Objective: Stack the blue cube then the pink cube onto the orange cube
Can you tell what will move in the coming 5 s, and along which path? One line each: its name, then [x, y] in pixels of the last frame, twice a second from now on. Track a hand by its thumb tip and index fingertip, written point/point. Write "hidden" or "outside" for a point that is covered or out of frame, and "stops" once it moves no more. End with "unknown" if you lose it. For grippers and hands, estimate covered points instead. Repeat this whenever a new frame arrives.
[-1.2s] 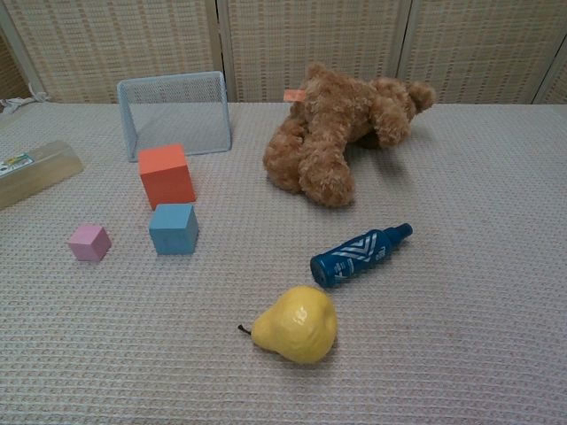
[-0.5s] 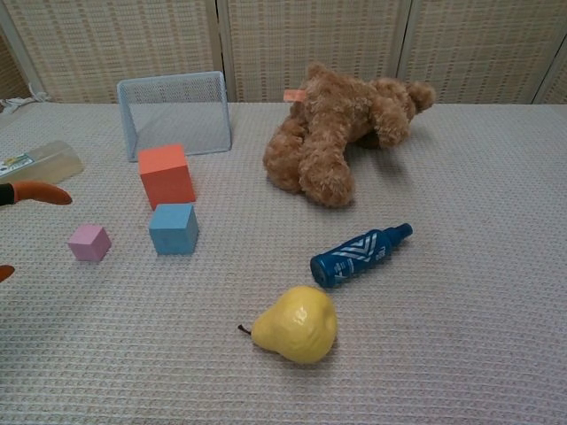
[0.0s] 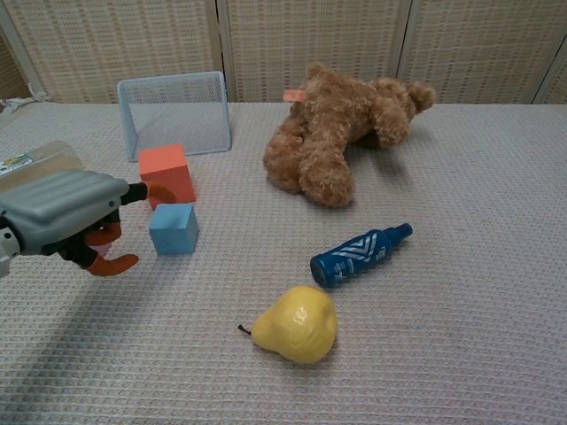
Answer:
blue cube: [174, 228] [174, 228] [173, 214] [165, 169] [156, 139] [155, 139] stops
robot hand with orange fingertips: [137, 258]/[175, 199] [156, 244]/[184, 195] [155, 226]/[169, 191] [147, 182]/[159, 146] [142, 149]/[149, 117] [142, 149]/[148, 118] [141, 154]/[148, 123] [142, 154]/[152, 123] [143, 153]/[157, 113] [83, 204]/[110, 159] [45, 249]/[77, 203]

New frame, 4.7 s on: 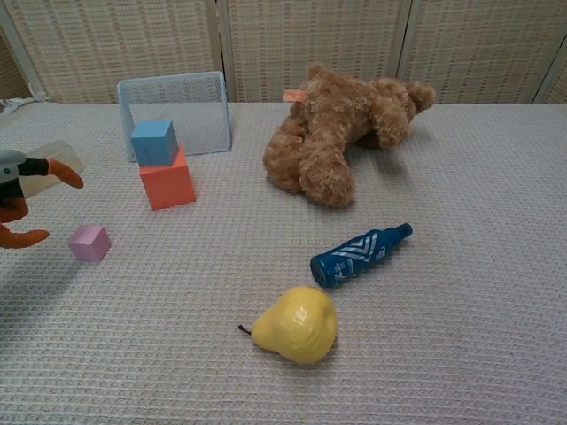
pink cube: [89, 243] [89, 243] [89, 246] [86, 231] [95, 176] [132, 119] [151, 112] [150, 116] stops
robot hand with orange fingertips: [48, 233]/[81, 186] [44, 261]/[74, 216] [71, 259]/[89, 227] [78, 242]/[90, 214] [91, 185]/[98, 158] [130, 127]/[132, 101] [150, 119]/[151, 96] [149, 123]/[150, 100] [149, 125]/[149, 102] [148, 126]/[154, 94] [96, 148]/[117, 97]

